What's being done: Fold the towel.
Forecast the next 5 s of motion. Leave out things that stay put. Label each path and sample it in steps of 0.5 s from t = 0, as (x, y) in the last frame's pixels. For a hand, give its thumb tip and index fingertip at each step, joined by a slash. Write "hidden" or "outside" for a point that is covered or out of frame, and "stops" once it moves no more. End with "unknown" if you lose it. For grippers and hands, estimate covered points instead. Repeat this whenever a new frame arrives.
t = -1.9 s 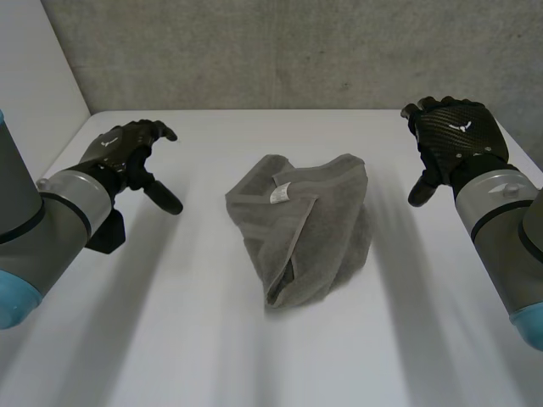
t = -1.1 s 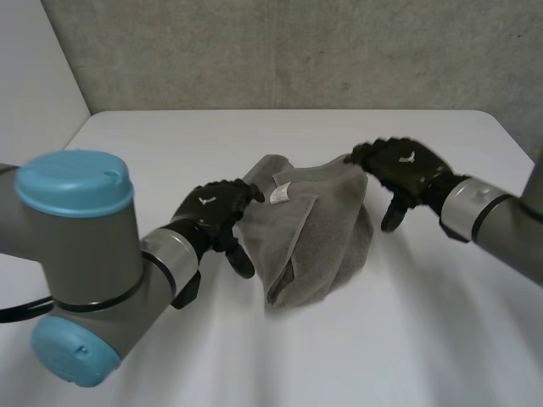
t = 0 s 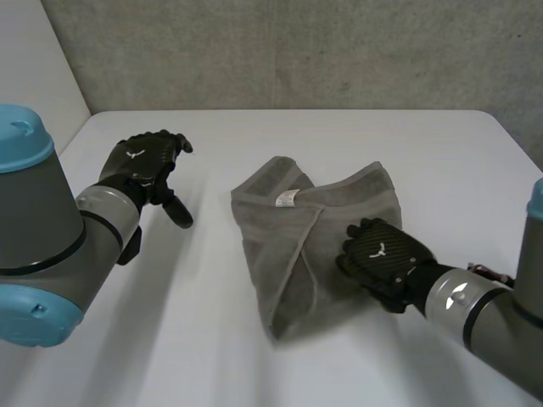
gray towel: (311, 240) (314, 249) (314, 249) (317, 237) (330, 251) (333, 255) (333, 255) (328, 254) (323, 253) (319, 252) (318, 251)
left robot hand: (187, 223)/(189, 150) (190, 228)/(193, 156) (191, 231)/(193, 159) (191, 231)/(193, 159) (206, 243)/(212, 171) (271, 243)/(303, 179) (307, 230)/(326, 210) (274, 229)/(287, 219) (226, 231)/(239, 220) (188, 234)/(200, 222) (186, 238)/(196, 227)
right robot hand: (367, 286)/(341, 263) (360, 223)/(326, 162) (343, 229)/(327, 206) (389, 185)/(377, 166) (456, 260)/(422, 205) (468, 262)/(426, 183) (462, 270)/(420, 188) (451, 289)/(405, 211) (439, 309)/(387, 236) (430, 318)/(380, 258) (435, 288)/(410, 265)

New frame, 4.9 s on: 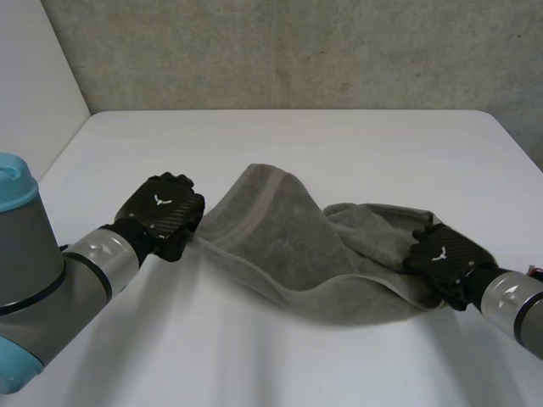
gray towel: (317, 251) (321, 251) (323, 251) (324, 252) (323, 251) (321, 248) (319, 245) (323, 205) (309, 177) (286, 89) (301, 176)
left robot hand: (187, 238)/(197, 226) (183, 238)/(192, 227) (180, 238)/(189, 228) (179, 237)/(187, 227) (179, 237)/(187, 227) (178, 237)/(186, 226) (177, 236)/(185, 226) (138, 167)/(147, 153) (100, 106)/(110, 88) (72, 0)/(85, 0) (103, 117)/(115, 109)
right robot hand: (431, 288)/(406, 266) (451, 288)/(425, 260) (475, 308)/(435, 263) (478, 324)/(432, 277) (460, 299)/(434, 273) (459, 281)/(437, 256) (459, 262)/(441, 240) (498, 172)/(481, 150) (513, 102)/(495, 81) (512, 0)/(490, 0) (501, 157)/(482, 142)

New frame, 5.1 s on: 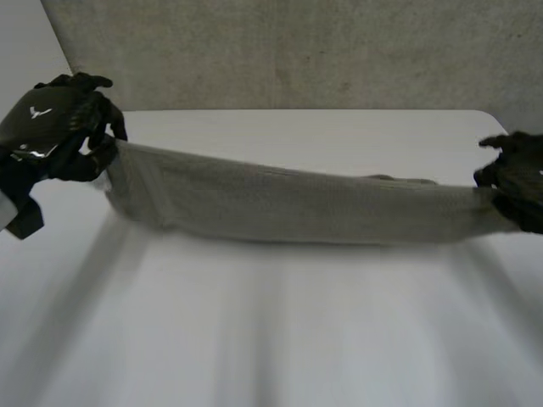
gray towel: (305, 201) (296, 229) (284, 231) (280, 214) (284, 208) (293, 234) (295, 239) (306, 223) (288, 235) (282, 204) (280, 121)
left robot hand: (112, 149)/(123, 139) (133, 170)/(146, 162) (140, 182)/(151, 174) (138, 166)/(146, 157) (131, 157)/(140, 147) (125, 185)/(136, 176) (122, 189)/(133, 180) (107, 175)/(118, 166) (113, 175)/(123, 166) (118, 141)/(128, 131) (102, 41)/(111, 32)
right robot hand: (498, 201)/(480, 182) (472, 209)/(451, 192) (434, 193)/(415, 174) (425, 161)/(407, 142) (444, 161)/(427, 143) (481, 237)/(457, 216) (485, 259)/(454, 230) (518, 209)/(495, 189) (475, 217)/(450, 201) (462, 160)/(438, 141) (469, 39)/(446, 34)

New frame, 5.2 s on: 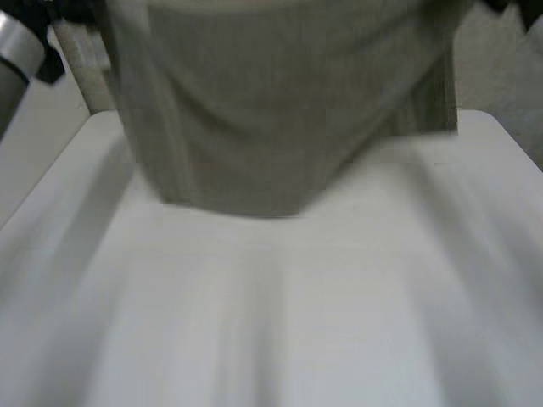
gray towel: (279, 94) (282, 146) (285, 199) (288, 219) (291, 217) (296, 222) (297, 223) (303, 226) (303, 226) (299, 223) (294, 215)
left robot hand: (97, 8)/(106, 0) (114, 95)/(124, 87) (131, 182)/(142, 173) (131, 216)/(143, 208) (120, 216)/(131, 208) (122, 220)/(133, 212) (122, 220)/(133, 212) (121, 220)/(132, 211) (122, 220)/(133, 211) (119, 216)/(130, 207) (113, 215)/(124, 206)
right robot hand: (471, 0)/(448, 0) (465, 111)/(442, 101) (458, 221)/(436, 201) (460, 269)/(437, 242) (467, 274)/(442, 242) (484, 287)/(444, 230) (478, 269)/(448, 226) (479, 268)/(441, 196) (485, 315)/(434, 249) (459, 298)/(432, 270) (466, 262)/(446, 242)

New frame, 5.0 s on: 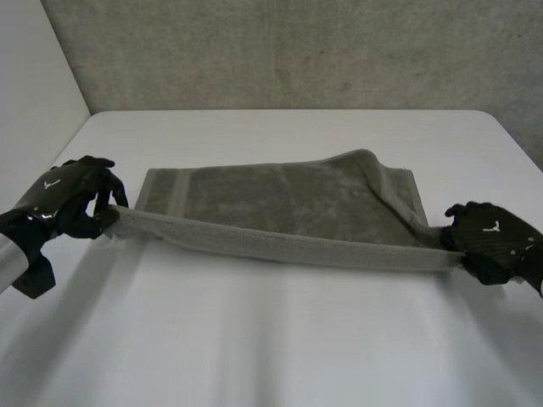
gray towel: (294, 215) (301, 198) (294, 228) (290, 246) (289, 244) (289, 247) (297, 249) (317, 249) (334, 255) (298, 256) (298, 256)
left robot hand: (113, 215)/(124, 206) (72, 148)/(86, 137) (93, 157)/(106, 149) (122, 187)/(132, 179) (130, 202)/(138, 192) (135, 220)/(148, 173) (139, 225)/(152, 169) (139, 211)/(147, 187) (144, 231)/(155, 159) (143, 220)/(154, 143) (232, 216)/(244, 141)
right robot hand: (466, 262)/(446, 242) (517, 189)/(501, 174) (473, 201)/(453, 186) (431, 212)/(410, 196) (414, 203)/(395, 183) (454, 249)/(422, 206) (486, 269)/(451, 221) (505, 248)/(485, 222) (438, 169)/(413, 146) (236, 242)/(221, 224) (401, 301)/(355, 233)

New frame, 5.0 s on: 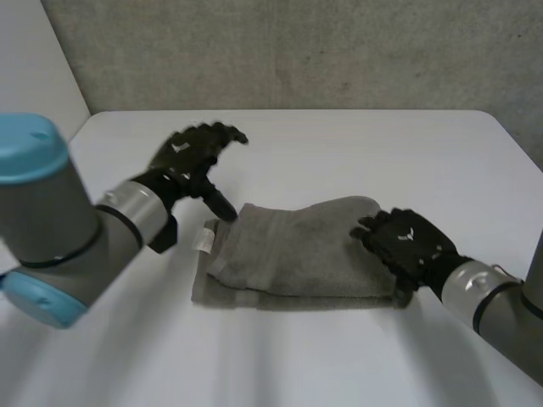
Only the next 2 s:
gray towel: (298, 256) (278, 256) (258, 257) (251, 258) (251, 260)
left robot hand: (232, 216)/(244, 141) (196, 202)/(199, 126) (161, 187)/(154, 110) (162, 175)/(152, 97) (209, 253)/(203, 187)
right robot hand: (401, 301)/(355, 233) (318, 299)/(282, 255) (234, 297)/(209, 276) (303, 261)/(252, 187) (308, 278)/(282, 207)

